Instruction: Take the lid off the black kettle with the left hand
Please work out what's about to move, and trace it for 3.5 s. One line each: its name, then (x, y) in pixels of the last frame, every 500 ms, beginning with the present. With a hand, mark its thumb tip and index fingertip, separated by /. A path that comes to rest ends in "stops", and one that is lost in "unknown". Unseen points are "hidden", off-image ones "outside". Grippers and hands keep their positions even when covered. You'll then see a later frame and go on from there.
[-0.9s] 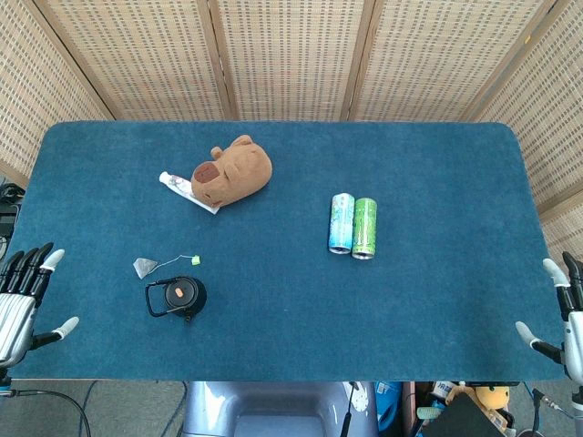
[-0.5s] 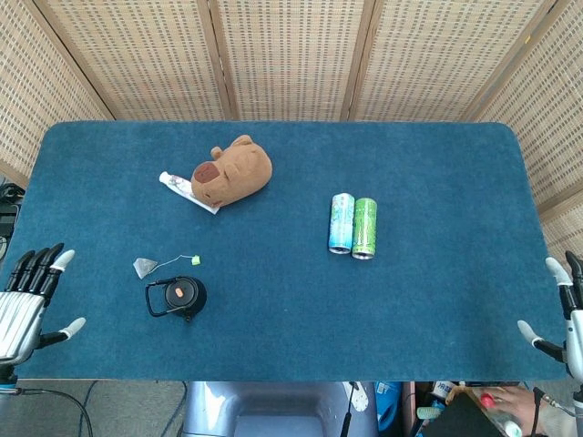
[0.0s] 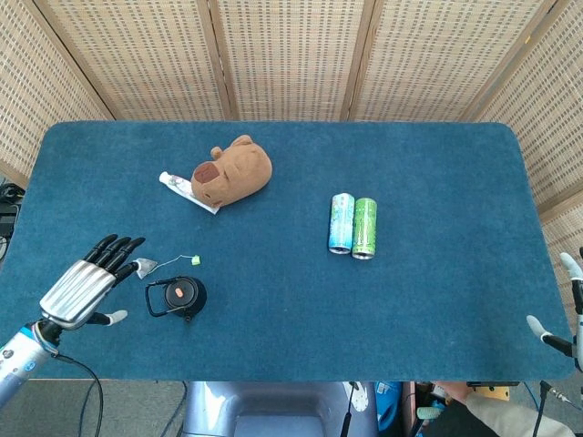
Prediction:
black kettle lid with brown knob: (180, 293) (180, 293) (180, 293) (180, 293) (180, 292) (177, 275) (158, 250) (135, 248)
left robot hand: (126, 313)/(142, 266) (149, 303)/(170, 278) (163, 303)/(177, 289) (170, 299)/(180, 287) (174, 295)/(181, 286) (171, 278)/(176, 270) (152, 255)/(155, 246) (130, 253)/(133, 244)
right robot hand: (528, 318)/(562, 254) (534, 315)/(567, 252) (534, 314)/(567, 252) (537, 315)/(572, 253) (539, 315)/(574, 253) (536, 315)/(572, 253) (531, 317)/(564, 254) (526, 318)/(555, 255)
human hand: (444, 398)/(433, 386) (450, 397)/(453, 384) (484, 413)/(476, 401) outside outside outside outside outside

